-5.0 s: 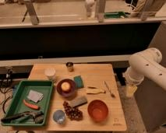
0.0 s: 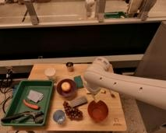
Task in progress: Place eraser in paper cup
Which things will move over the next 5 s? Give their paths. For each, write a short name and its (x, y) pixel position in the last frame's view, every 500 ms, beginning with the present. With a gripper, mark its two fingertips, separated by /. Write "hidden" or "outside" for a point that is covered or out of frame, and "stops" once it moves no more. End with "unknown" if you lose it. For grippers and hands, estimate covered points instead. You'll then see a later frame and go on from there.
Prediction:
robot's right gripper: (97, 101)/(84, 85) (94, 103)/(81, 88) (90, 106)/(76, 92) (86, 105)/(73, 92) (82, 102)/(73, 93) (83, 105)/(70, 92) (83, 104)/(72, 90) (84, 105)/(74, 90) (83, 106)/(74, 90) (81, 104)/(75, 93) (82, 104)/(76, 93)

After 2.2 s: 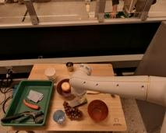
robot's right gripper: (82, 103)/(71, 92) (83, 105)/(71, 91) (84, 104)/(73, 89) (84, 105)/(74, 90) (83, 106)/(74, 91) (81, 104)/(75, 93) (83, 105)/(76, 93) (83, 106)/(76, 94) (84, 107)/(77, 95) (85, 109)/(77, 94) (83, 105)/(79, 96)

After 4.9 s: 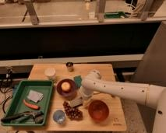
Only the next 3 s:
robot's right gripper: (83, 105)/(78, 96) (81, 100)/(80, 98) (82, 101)/(79, 94) (85, 107)/(76, 93) (84, 108)/(76, 93) (84, 108)/(75, 93) (85, 107)/(77, 92)

